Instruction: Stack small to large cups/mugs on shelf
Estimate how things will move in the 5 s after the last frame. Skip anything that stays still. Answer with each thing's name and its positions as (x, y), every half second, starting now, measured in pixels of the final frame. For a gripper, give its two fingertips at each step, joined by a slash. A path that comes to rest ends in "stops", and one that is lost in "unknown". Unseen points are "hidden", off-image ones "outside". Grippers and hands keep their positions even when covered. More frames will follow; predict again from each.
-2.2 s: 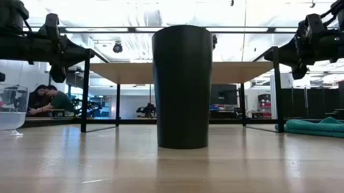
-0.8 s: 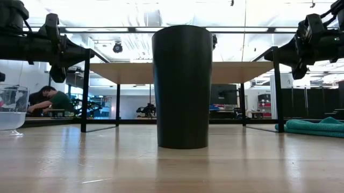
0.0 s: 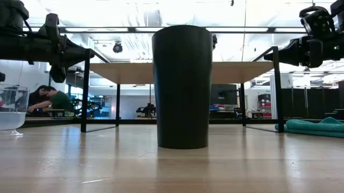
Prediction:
robot's left gripper: (93, 58)/(93, 58) (93, 58)/(93, 58) (93, 58)/(93, 58) (93, 42)/(93, 42) (91, 2)/(91, 2) outside outside outside outside outside outside
robot's right gripper: (264, 58)/(264, 58) (264, 58)/(264, 58) (264, 58)/(264, 58) (266, 23)/(266, 23) outside outside outside (203, 9)/(204, 19) (200, 26)/(204, 35) (200, 43)/(204, 52) (198, 50)/(202, 57)

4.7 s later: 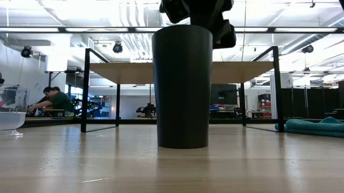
tall black cup: (183, 86) (183, 86) (190, 77) (204, 23) (192, 13) (212, 21) (236, 33) (241, 39) stops
robot's right gripper: (199, 48)/(203, 56) (198, 52)/(201, 58) (198, 57)/(198, 57) (214, 6)/(214, 6) (205, 2)/(205, 2) (223, 10)/(223, 10) (245, 24)/(245, 24) (244, 30)/(244, 30) (243, 30)/(244, 31) (233, 28)/(234, 30) (230, 21)/(231, 24)

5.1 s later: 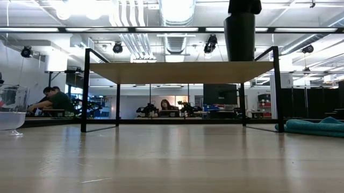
robot's right gripper: (230, 13)/(231, 17) outside outside outside outside outside outside outside outside outside (321, 4)/(320, 4)

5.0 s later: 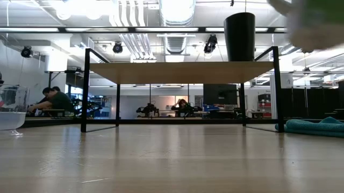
green mug with white handle: (320, 13) (232, 3) (196, 12) (185, 20) (184, 27) (185, 26) (185, 26) (185, 26) (185, 25) (187, 26) (189, 28)
robot's left gripper: outside outside outside outside outside (152, 10)/(152, 9) (156, 6)/(155, 2) (162, 13)/(161, 6) (167, 12)/(166, 9) (172, 25)/(172, 22) (174, 34)/(174, 32)
robot's right gripper: (321, 4)/(320, 4) (242, 1)/(242, 1) (204, 19)/(204, 19) (196, 22)/(196, 23) (192, 33)/(192, 33) stops

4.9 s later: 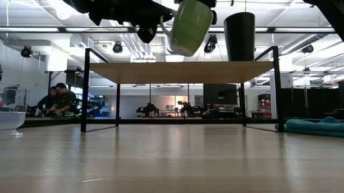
green mug with white handle: (189, 27) (192, 31) (193, 34) (193, 38) (190, 40) (188, 42) (186, 42) (184, 42) stops
robot's left gripper: (174, 33)/(174, 31) (175, 35)/(174, 33) (175, 37)/(174, 35) (174, 40)/(174, 38) (171, 41)/(171, 39) (169, 45)/(169, 43) (168, 45)/(168, 42) (164, 46)/(164, 43) stops
robot's right gripper: (194, 32)/(194, 32) (192, 32)/(193, 33) (195, 37)/(195, 37) (194, 41)/(194, 41) (192, 41)/(193, 41) (192, 42)/(192, 42) (192, 42)/(192, 42) (191, 42)/(192, 43) (189, 41)/(190, 43) stops

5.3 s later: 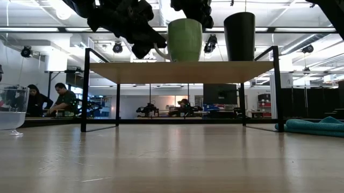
robot's left gripper: (164, 44)/(164, 42) (164, 45)/(164, 43) (162, 50)/(161, 45) (162, 46)/(161, 41) (161, 46)/(161, 41) (161, 43)/(160, 37) (153, 29)/(152, 23) (113, 19)/(111, 11) (50, 34)/(47, 24) (17, 65)/(13, 57) (10, 80)/(9, 74)
robot's right gripper: (189, 40)/(189, 40) (188, 40)/(188, 40) (186, 38)/(188, 40) (187, 39)/(188, 41) (186, 39)/(188, 41) (187, 39)/(188, 41) (188, 27)/(190, 29) outside outside outside outside

